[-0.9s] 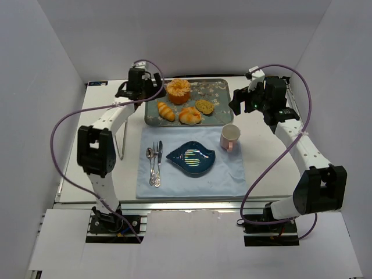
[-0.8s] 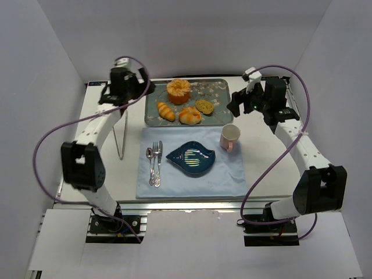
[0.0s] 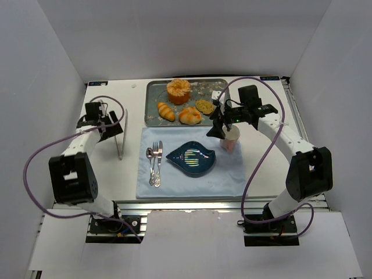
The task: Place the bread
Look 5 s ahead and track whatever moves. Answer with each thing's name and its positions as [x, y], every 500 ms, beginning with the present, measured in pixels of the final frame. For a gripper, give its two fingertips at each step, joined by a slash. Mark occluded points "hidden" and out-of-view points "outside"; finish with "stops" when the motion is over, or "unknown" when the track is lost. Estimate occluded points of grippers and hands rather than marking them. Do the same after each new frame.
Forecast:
large round orange bread: [178, 91] [178, 91] [178, 91] [178, 91] [178, 91] [178, 91] [179, 91] [179, 90] [178, 90] [179, 90] [186, 84]
metal tongs: [120, 133] [123, 131] [124, 129] [127, 118] [146, 101] [152, 97] [157, 97] [161, 97] [163, 98] [162, 99] [162, 95]
robot's left gripper: [107, 138]/[121, 132] [117, 141]/[129, 138] [121, 137]/[125, 136] [133, 125]/[135, 124] [147, 107]/[151, 104] [152, 105]/[157, 101] [155, 105]/[160, 101] [160, 105]/[165, 100] [161, 106]/[166, 101] [162, 105]/[165, 103] [161, 95]/[163, 93]
robot's right gripper: [206, 134]/[210, 119] [207, 132]/[212, 116] [210, 130]/[215, 115] [213, 127]/[219, 112] [214, 126]/[220, 111] [215, 126]/[222, 111] [215, 126]/[222, 111] [215, 126]/[222, 111] [215, 126]/[222, 111] [215, 126]/[222, 111] [218, 126]/[226, 111]

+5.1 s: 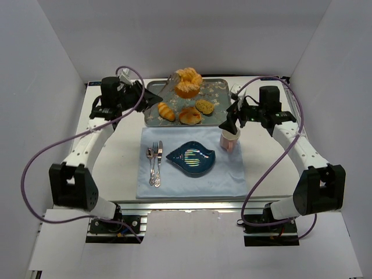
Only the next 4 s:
large round orange bread: [188, 83] [197, 133] [194, 153] stops
metal tongs: [162, 94] [166, 138] [165, 152] [166, 152] [166, 147] [171, 141] [162, 132] [134, 134] [120, 136]
robot's left gripper: [160, 102]/[162, 99] [164, 148]/[167, 146] [162, 159]/[166, 156] [158, 158]/[166, 153] [159, 148]/[164, 145] [164, 147]/[165, 146] [148, 134]/[149, 134] [117, 140]/[117, 140] [107, 143]/[118, 142]

